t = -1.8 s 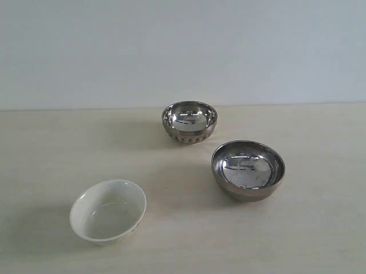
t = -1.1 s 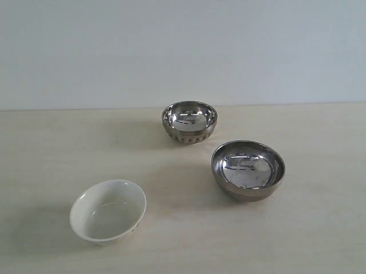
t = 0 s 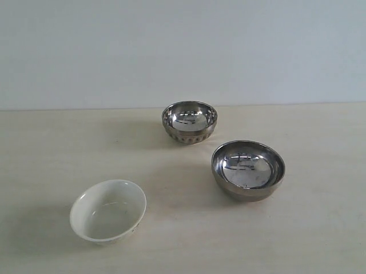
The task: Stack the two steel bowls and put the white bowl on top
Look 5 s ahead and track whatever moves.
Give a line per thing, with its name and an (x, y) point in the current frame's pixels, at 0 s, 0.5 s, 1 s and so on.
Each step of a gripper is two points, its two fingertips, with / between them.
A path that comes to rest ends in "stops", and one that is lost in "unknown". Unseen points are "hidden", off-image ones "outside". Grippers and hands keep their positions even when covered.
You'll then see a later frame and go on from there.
plain steel bowl: (248, 171) (248, 171) (248, 171) (244, 171) (231, 177) (213, 187) (202, 195) (195, 203) (195, 203) (195, 198) (195, 196)
robot's right gripper: outside (304, 107)/(334, 113) (279, 159)/(305, 164) (259, 174)/(283, 177) (271, 180)/(272, 180) (263, 178)/(263, 178) (231, 193)/(231, 193) (225, 197)/(226, 197) (223, 195)/(226, 195) (221, 191)/(228, 191) (210, 177)/(236, 175)

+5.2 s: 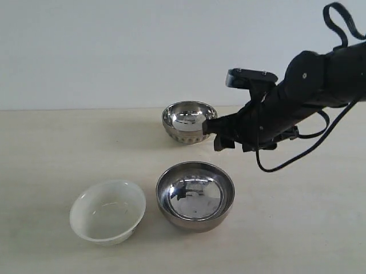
dimpled steel bowl: (189, 122) (189, 124) (188, 125) (188, 130) (191, 145) (194, 160) (196, 174) (195, 184) (194, 190) stops
robot's right gripper: (214, 150)/(240, 151) (190, 94)/(214, 98) (203, 129)/(222, 130) (212, 118)/(213, 118) (221, 116)/(221, 116) (238, 158)/(239, 158) (219, 169)/(219, 169) (222, 178)/(223, 178) (213, 178)/(234, 178) (220, 153)/(233, 152) (205, 159)/(222, 153)

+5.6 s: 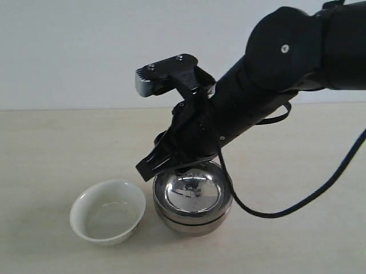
white bowl: (108, 212) (108, 212) (108, 212) (108, 212) (107, 213) (109, 214) (119, 202) (140, 155) (169, 148) (194, 170) (193, 183)
robot's right gripper: (154, 171)/(171, 159) (122, 219)/(134, 199) (99, 236)/(109, 212) (83, 257)/(92, 233) (93, 272)/(100, 249) (97, 262)/(100, 248) (102, 240)/(102, 240) (125, 177)/(125, 177) (147, 162)/(147, 162) (173, 190)/(173, 190) (172, 202)/(173, 202)

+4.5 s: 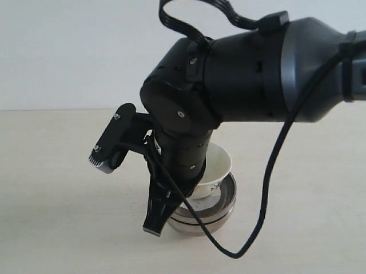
white bowl: (194, 170) (193, 183) (193, 191) (194, 193) stops
robot's right gripper: (173, 190)/(173, 190) (172, 202)/(173, 202) (172, 208)/(173, 208) (174, 216)/(181, 197) (177, 209)/(179, 203) (160, 202)/(163, 197) (158, 195)/(162, 190) (161, 206)/(164, 201) (160, 199)/(163, 194) (171, 184)/(174, 179) (166, 191)/(170, 186)

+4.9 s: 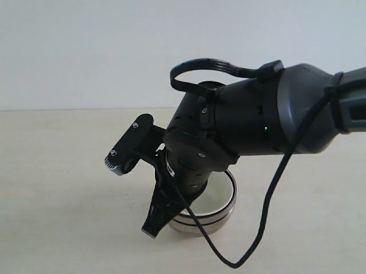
robot's right gripper: (172, 197)/(175, 192) (160, 161)/(164, 156) (199, 138)/(204, 134) (309, 108)/(310, 107) outside outside outside outside outside outside outside

